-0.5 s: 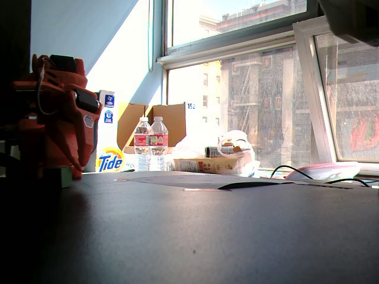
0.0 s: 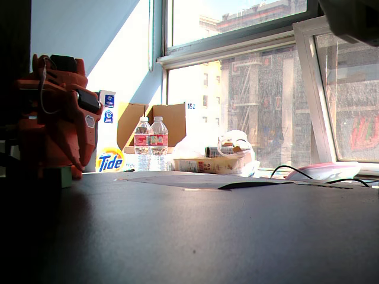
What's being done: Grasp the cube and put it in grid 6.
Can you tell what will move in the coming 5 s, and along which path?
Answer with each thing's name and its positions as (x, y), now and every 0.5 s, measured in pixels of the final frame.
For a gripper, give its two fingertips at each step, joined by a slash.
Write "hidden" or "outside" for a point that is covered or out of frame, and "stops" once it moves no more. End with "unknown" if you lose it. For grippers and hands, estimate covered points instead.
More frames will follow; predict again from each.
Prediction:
green cube: (57, 177) (57, 177) (57, 177) (57, 177) (57, 177) (57, 177) (57, 177) (51, 177) (88, 163) (137, 145) (169, 151)
orange robot gripper: (82, 170)/(84, 166) (82, 171)/(84, 167) (82, 172)/(84, 168) (77, 138)/(80, 135) (61, 146)/(87, 137) (42, 163)/(97, 148) (39, 175)/(99, 160) (37, 178)/(68, 175) (77, 165)/(99, 164) (127, 149)/(148, 147) (160, 154)/(180, 154)

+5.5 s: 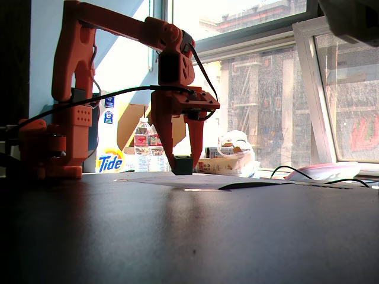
green cube: (182, 165) (176, 173) stops
orange robot gripper: (174, 169)/(193, 167) (166, 169)/(188, 169) (159, 137)/(200, 131) (100, 135)/(130, 125) (70, 155)/(76, 149) (71, 165)/(74, 161) (82, 157)/(85, 152) (83, 166)/(86, 161) stops

